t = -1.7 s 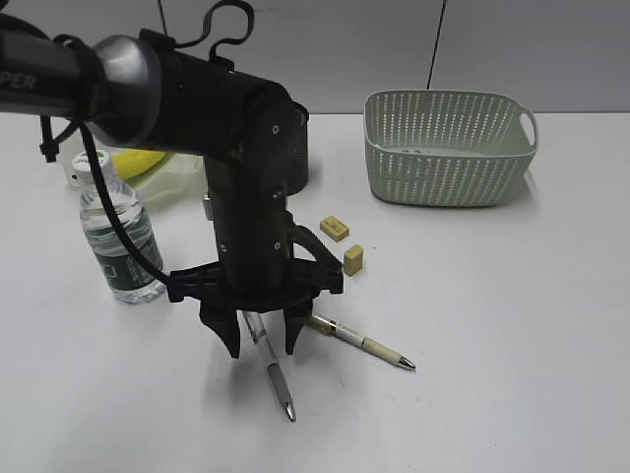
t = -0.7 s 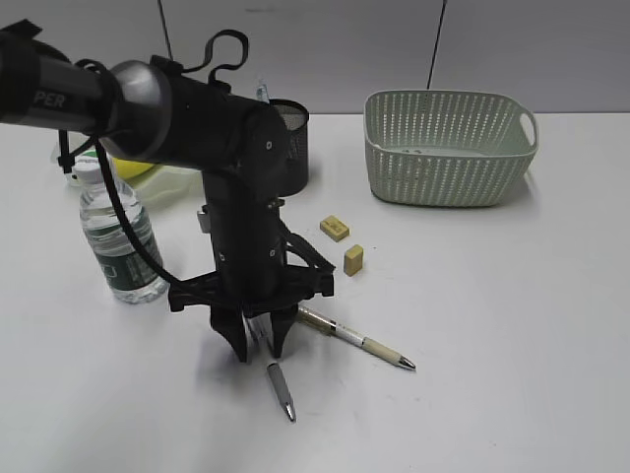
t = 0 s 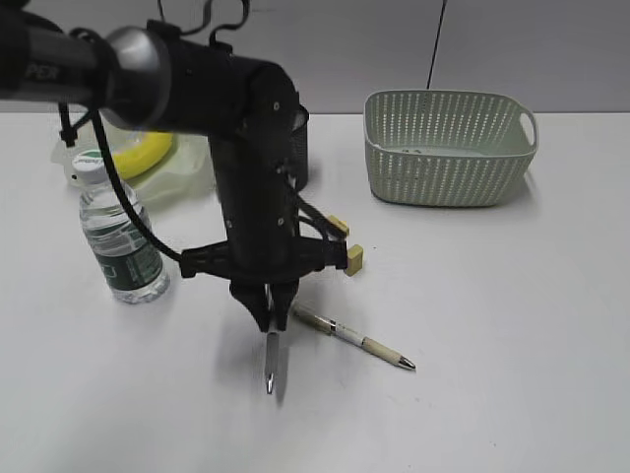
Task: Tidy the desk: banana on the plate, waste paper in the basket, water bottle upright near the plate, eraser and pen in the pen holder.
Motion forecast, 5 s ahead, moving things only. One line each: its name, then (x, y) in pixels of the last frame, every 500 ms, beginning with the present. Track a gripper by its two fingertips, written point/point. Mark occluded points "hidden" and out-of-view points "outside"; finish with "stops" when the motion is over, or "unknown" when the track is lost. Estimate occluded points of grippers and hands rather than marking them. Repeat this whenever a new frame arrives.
grey and white pen: (272, 333) (289, 165) (294, 89) (289, 85) (284, 85) (281, 102) (278, 120) (276, 135) stops
robot's left gripper: (269, 324)/(278, 324) (290, 140)/(298, 139) (274, 40)/(281, 39) (277, 70)/(283, 69) (282, 86)/(291, 86) (252, 43)/(290, 44) outside outside/(14, 107) outside outside outside
robot's right gripper: outside outside outside outside outside outside outside outside outside outside (517, 217)/(549, 186)

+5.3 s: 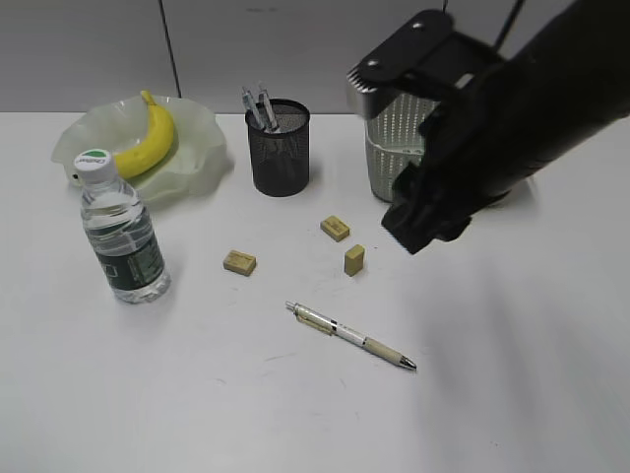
beige and white pen: (350, 336) (350, 336) (350, 336) (312, 238) (273, 140) (270, 91) (272, 78) (280, 121) (282, 133) stops
robot's right gripper: (393, 229)/(417, 201) (354, 323)/(378, 288) (337, 334)/(359, 300) (341, 321)/(347, 312) (263, 138)/(271, 132) (262, 33)/(272, 28) (265, 68)/(274, 65) (265, 79)/(302, 70) (286, 90)/(325, 70) (384, 154)/(429, 131) (588, 306)/outside

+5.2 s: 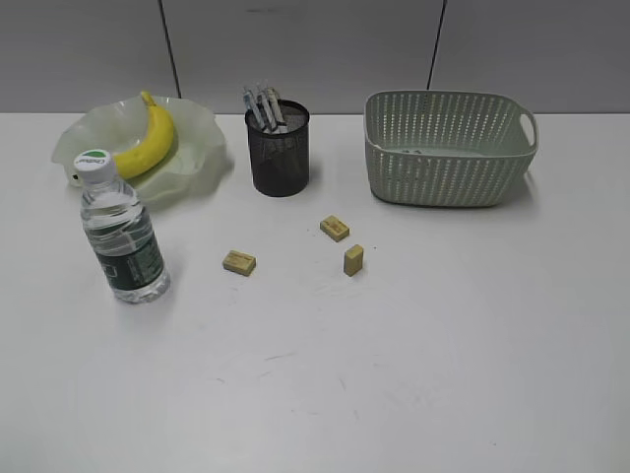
yellow eraser: (353, 260) (353, 260) (353, 260) (353, 260) (353, 260) (353, 260) (353, 260) (353, 260) (359, 237) (370, 191) hidden
robot's left gripper: outside outside outside (190, 223)/(222, 231) (312, 179)/(344, 186) (334, 221)/(369, 232) (340, 247)/(374, 258) (342, 255)/(374, 268) (361, 256)/(368, 258) (351, 133)/(358, 138) (290, 68)/(297, 72)

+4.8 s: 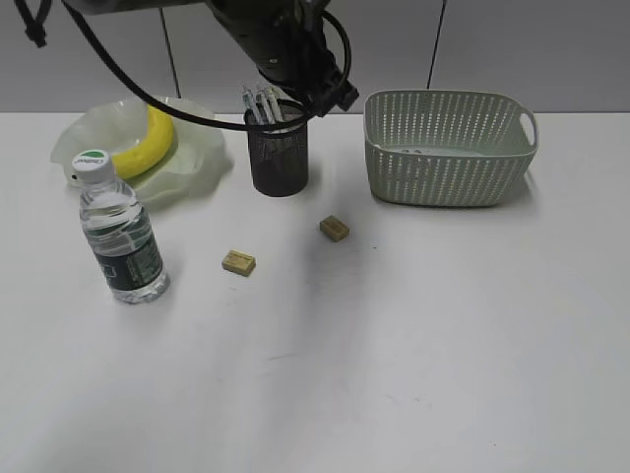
yellow eraser: hidden (271, 53) hidden (279, 119) hidden hidden hidden hidden hidden hidden hidden
robot's left gripper: (311, 89)/(317, 94) (267, 52)/(275, 52) (278, 92)/(285, 92) (275, 107)/(297, 106) (263, 39)/(292, 35) outside outside outside outside stops
robot's right gripper: outside outside outside outside outside outside outside outside outside (618, 227)/outside (394, 155)/(436, 126)

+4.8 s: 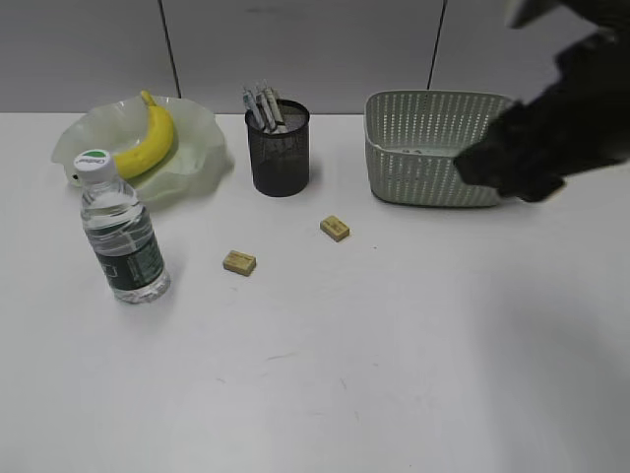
yellow eraser: (335, 229) (335, 229) (335, 229) (335, 229) (333, 226) (321, 205) (277, 123) (282, 94) hidden hidden hidden
robot's right gripper: (470, 169)/(520, 134) (341, 159)/(379, 133) (309, 209)/(343, 187) (322, 223)/(355, 206) (316, 241)/(344, 226) (315, 219)/(328, 212) (256, 107)/(272, 101) (272, 94)/(287, 89) (261, 107)/(296, 96) (288, 114)/(328, 101) (308, 62)/(354, 49)

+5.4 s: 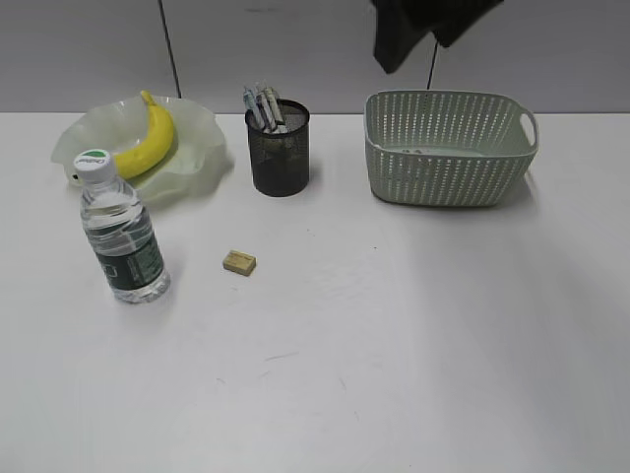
yellow eraser: (239, 263) (239, 263) (239, 263) (239, 263) (239, 263) (239, 263) (239, 263) (239, 263) (237, 263) (239, 255) (247, 240)
robot's left gripper: outside outside outside outside outside (184, 128)/(215, 134) (234, 165)/(273, 176) (227, 230)/(261, 246) (223, 253)/(256, 270) (226, 262)/(245, 272) (261, 172)/(283, 181)
robot's right gripper: (392, 65)/(444, 44) (601, 308)/outside outside stops

